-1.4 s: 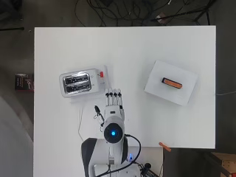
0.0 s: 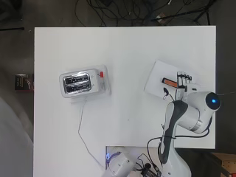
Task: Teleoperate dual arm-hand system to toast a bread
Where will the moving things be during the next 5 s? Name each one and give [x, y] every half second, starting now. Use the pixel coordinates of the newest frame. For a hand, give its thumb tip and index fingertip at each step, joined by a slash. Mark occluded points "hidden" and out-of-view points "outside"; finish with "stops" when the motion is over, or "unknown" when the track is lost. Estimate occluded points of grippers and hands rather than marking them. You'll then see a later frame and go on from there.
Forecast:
slice of bread with brown crust: [172, 84] [171, 87] [162, 78] [98, 80] [80, 79] [78, 76] [77, 77] [78, 79] stops
five-fingered robot hand: [164, 88]/[179, 72] [173, 92]/[178, 83] [167, 83]/[169, 76] [103, 82]/[103, 74] [86, 80]/[84, 72] [84, 77]/[81, 70] [83, 81]/[83, 65] [83, 84]/[88, 60] [90, 78]/[97, 59] [97, 71]/[107, 58] [99, 72]/[108, 59]

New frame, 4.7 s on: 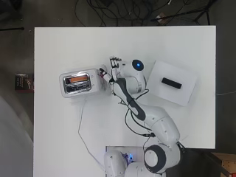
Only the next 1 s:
five-fingered robot hand: [100, 69]/[111, 58] [98, 74]/[106, 60] [84, 93]/[96, 70]

